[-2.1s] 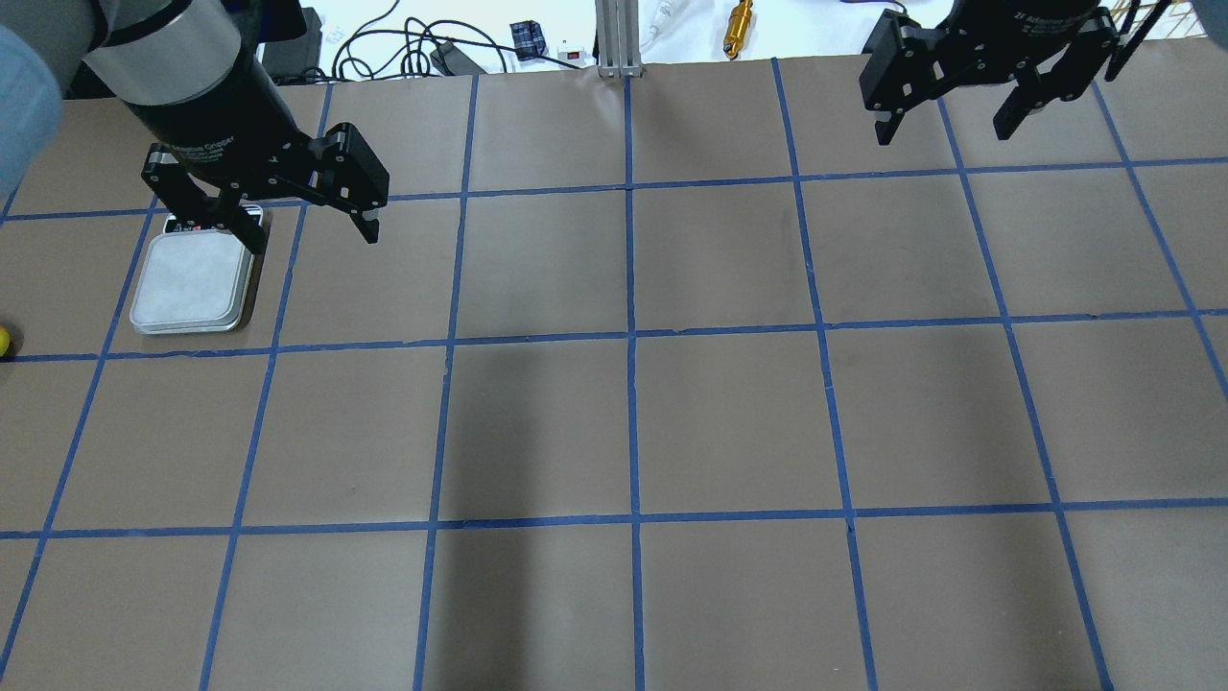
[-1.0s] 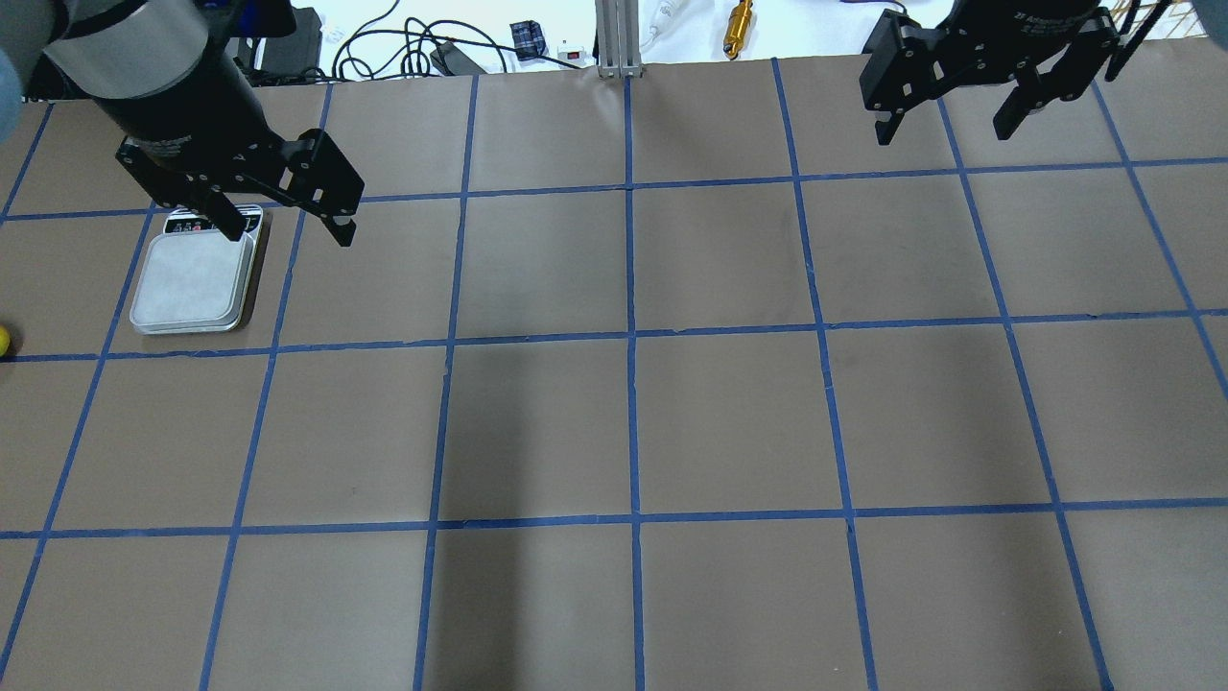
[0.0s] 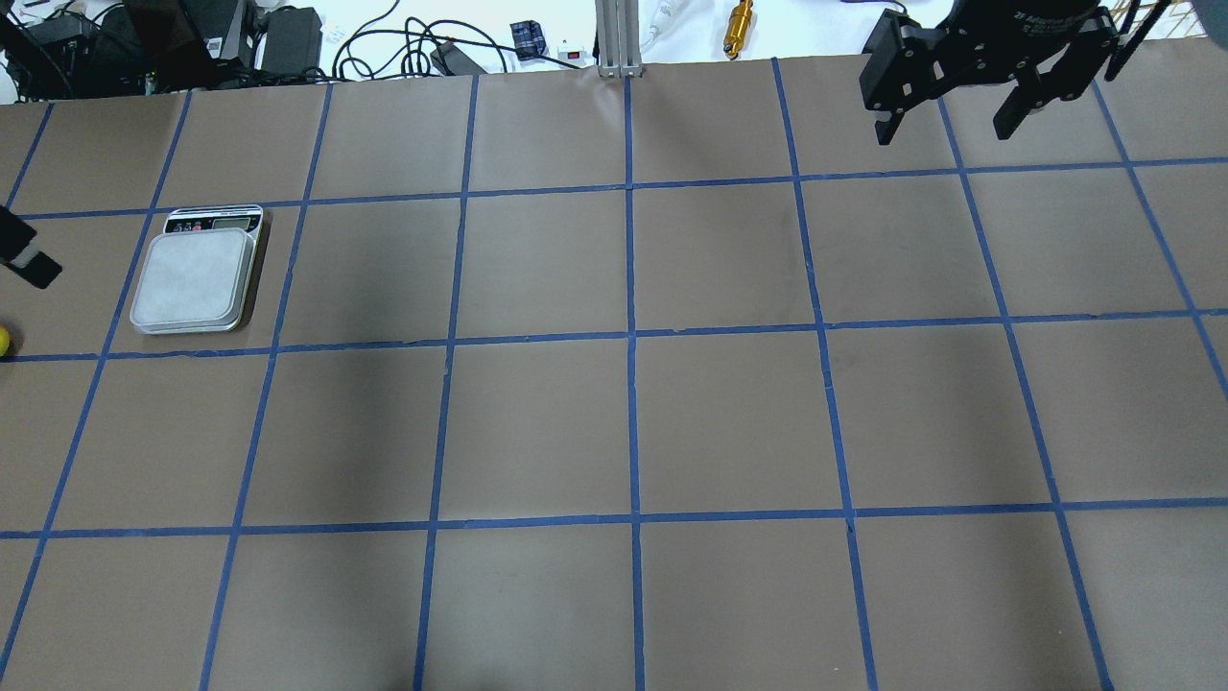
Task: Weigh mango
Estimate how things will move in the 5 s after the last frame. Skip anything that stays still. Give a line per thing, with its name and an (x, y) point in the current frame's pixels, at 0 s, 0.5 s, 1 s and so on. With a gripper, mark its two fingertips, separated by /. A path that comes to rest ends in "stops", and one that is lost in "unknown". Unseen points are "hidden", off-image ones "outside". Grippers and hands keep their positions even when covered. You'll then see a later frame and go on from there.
robot's left gripper: outside/(50, 278) outside outside outside outside outside outside outside outside outside outside

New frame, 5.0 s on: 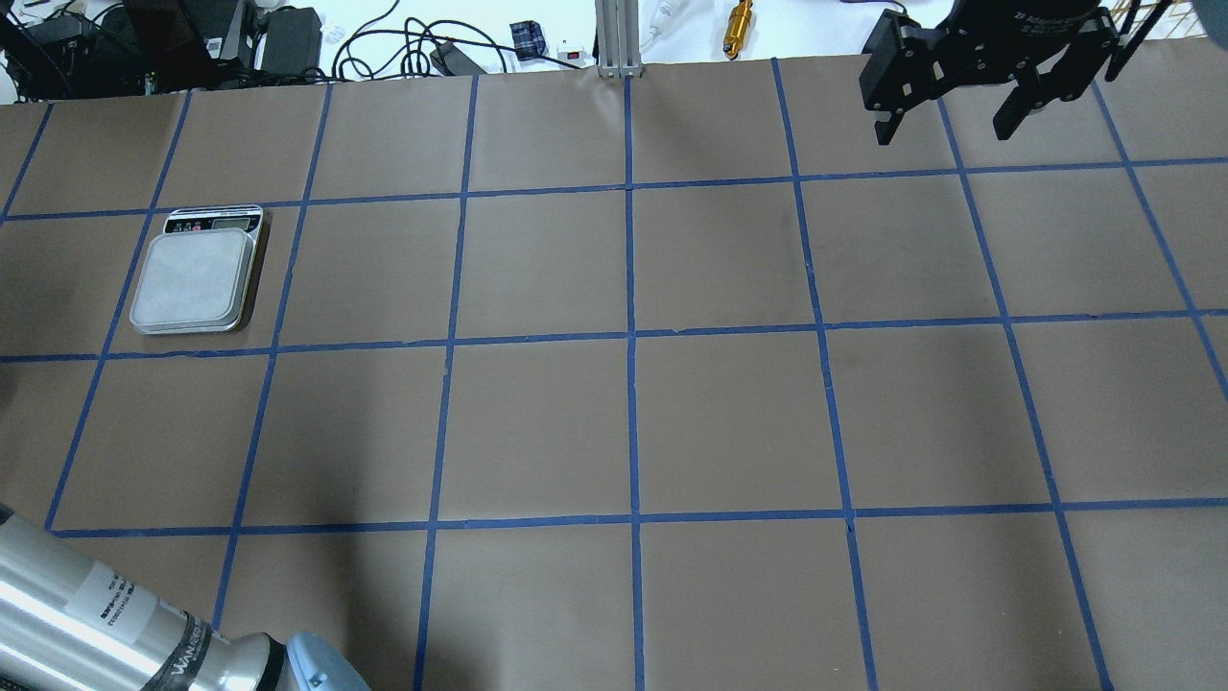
red-yellow mango: hidden (18, 263) (98, 246) (157, 248) (175, 254) stops
robot's left gripper: outside (26, 257)/(11, 294) (122, 241)/(111, 277) (173, 247)/(164, 281) (193, 253)/(184, 287) (191, 245)/(179, 294) (167, 227)/(152, 283) (122, 223)/(100, 284) (64, 235)/(45, 303) (48, 258)/(59, 323) (124, 246)/(171, 295)

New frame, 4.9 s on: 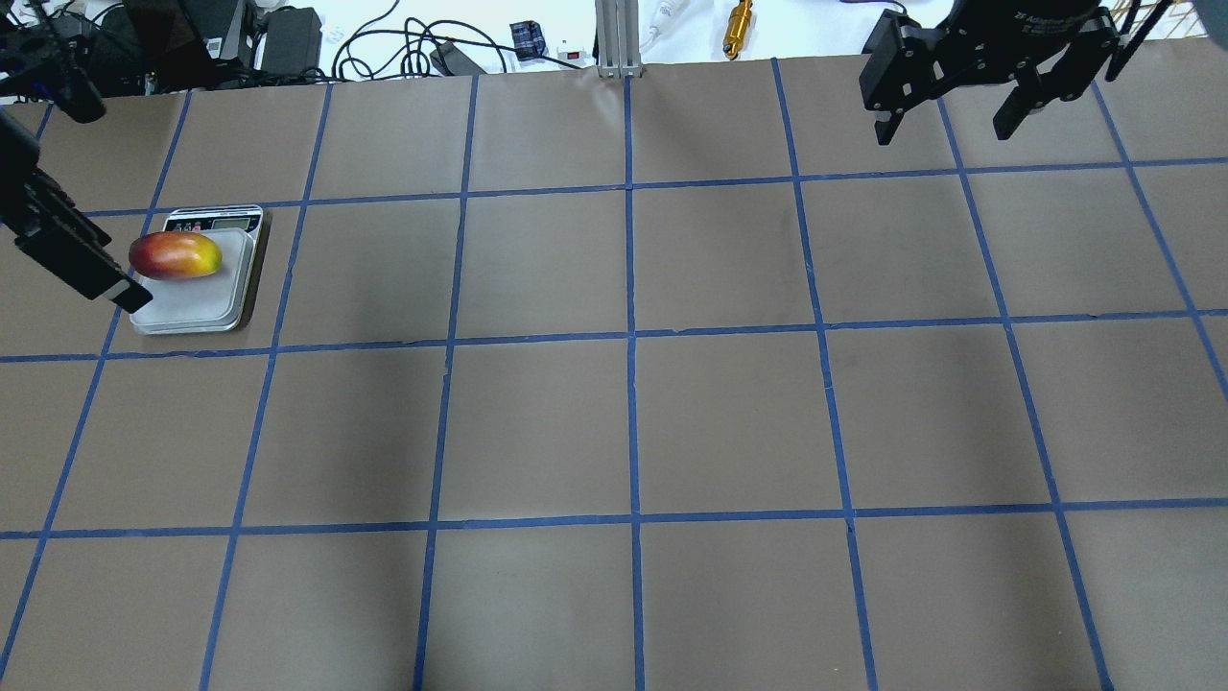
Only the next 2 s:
robot's left gripper: (103, 250)/(142, 303) (204, 240)/(279, 272) (264, 252)/(359, 263) (288, 237)/(390, 228) (286, 222)/(388, 211)

